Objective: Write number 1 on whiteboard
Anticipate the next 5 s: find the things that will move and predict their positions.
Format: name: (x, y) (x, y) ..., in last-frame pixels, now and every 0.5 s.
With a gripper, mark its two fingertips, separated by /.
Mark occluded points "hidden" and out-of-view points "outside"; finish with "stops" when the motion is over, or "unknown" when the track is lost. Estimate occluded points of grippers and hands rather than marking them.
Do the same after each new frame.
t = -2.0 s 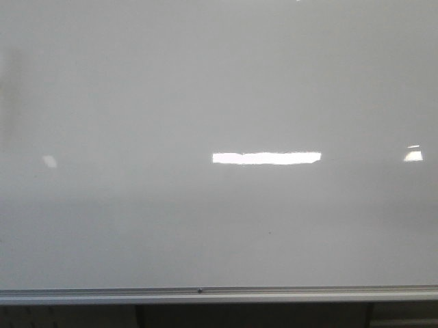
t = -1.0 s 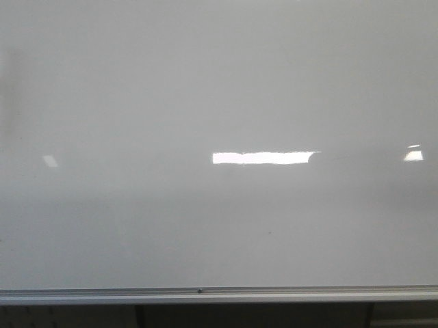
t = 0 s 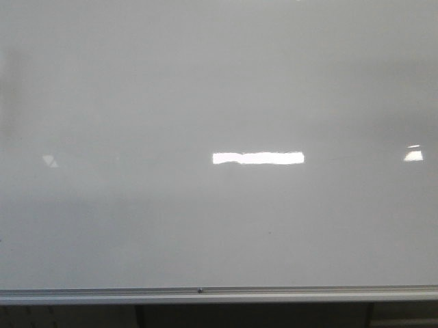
white marker with taped magnet: hidden hidden hidden hidden hidden hidden hidden hidden hidden (29, 14) (51, 13)
robot's left gripper: outside outside outside outside outside outside outside/(5, 104) outside outside outside (47, 90)/(42, 97)

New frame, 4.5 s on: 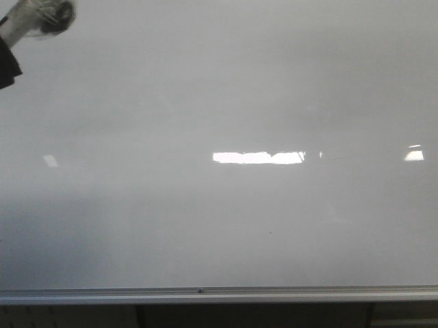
white marker with taped magnet: (29, 14) (52, 13) (76, 13) (100, 12) (119, 24) (306, 14) hidden hidden hidden (437, 57) (437, 94)
robot's left gripper: outside (47, 90)/(42, 98) (54, 87)/(50, 94) (55, 86)/(51, 94) (53, 58)/(36, 90) outside outside outside outside stops

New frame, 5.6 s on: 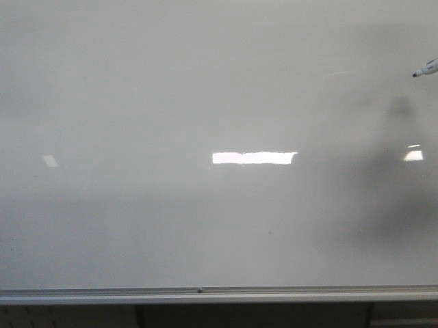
white marker with taped magnet: (437, 58) (437, 41) (437, 95) (422, 50) (363, 29) (345, 13) (339, 18) (170, 11) (6, 21) (0, 55) (1, 63)
robot's left gripper: outside outside outside outside outside (276, 22)/(292, 35) (280, 31)/(284, 36) (112, 19)/(119, 22) outside outside outside/(10, 101)

